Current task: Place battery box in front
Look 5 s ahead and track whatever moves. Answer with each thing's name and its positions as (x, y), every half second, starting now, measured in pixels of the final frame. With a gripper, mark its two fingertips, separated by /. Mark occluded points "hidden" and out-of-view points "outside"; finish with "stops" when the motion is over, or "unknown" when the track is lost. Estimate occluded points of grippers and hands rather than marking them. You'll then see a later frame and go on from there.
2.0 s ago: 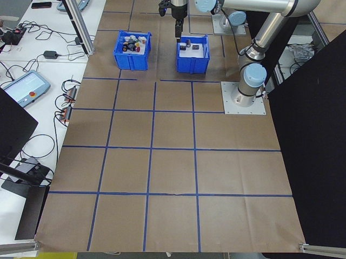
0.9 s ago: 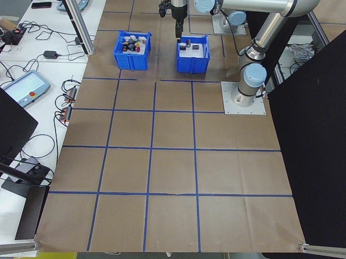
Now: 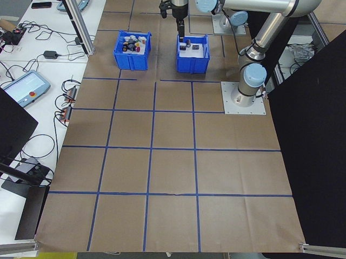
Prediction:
blue bin with batteries: (193, 54) (193, 54) (193, 54) (193, 54) (193, 54) (193, 54) (193, 54) (192, 54) (190, 53) (177, 52) (159, 53)
blue bin with colorful buttons: (132, 50) (132, 50) (132, 50) (132, 50) (132, 50) (132, 50) (129, 44) (126, 38) (125, 25) (130, 15) (137, 10)
left gripper: outside outside (137, 23)/(152, 26) (139, 33)/(154, 35) (141, 41)/(153, 42) (143, 46)/(149, 46) (141, 40)/(146, 40) (140, 33)/(143, 33) (139, 21)/(142, 21) outside outside
right gripper: (180, 37)/(182, 42) (186, 38)/(195, 43) (191, 40)/(206, 44) (196, 46)/(210, 48) (200, 51)/(212, 51) (203, 53)/(210, 53) (204, 53)/(209, 53) (204, 53)/(208, 53) (202, 52)/(205, 52) (190, 51)/(192, 51) (173, 52)/(175, 52)

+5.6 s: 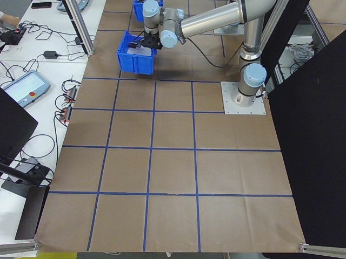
blue bin with batteries: (137, 53) (135, 51) (133, 49) stops
blue bin with colorful buttons: (147, 4) (150, 4) (152, 3) (158, 7) (165, 13) (172, 18) (175, 27) (176, 35) (178, 39) (180, 43) (180, 44)
left gripper: outside outside outside outside outside (183, 15)/(186, 15) (186, 22)/(188, 22) (188, 29)/(191, 30) (188, 32)/(195, 33) (188, 34)/(198, 35) (184, 28)/(195, 29)
right gripper: (151, 52)/(154, 52) (148, 49)/(152, 50) (145, 46)/(149, 47) (147, 44)/(152, 46) (152, 42)/(158, 47) (156, 40)/(163, 47) (168, 42)/(172, 50) (177, 44)/(178, 51) (176, 43)/(177, 49) stops

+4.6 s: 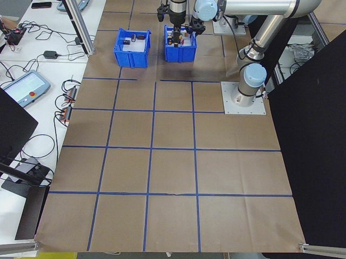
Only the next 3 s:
left gripper: (188, 35)/(198, 36) (183, 26)/(194, 27) (178, 17)/(190, 18) outside outside outside outside

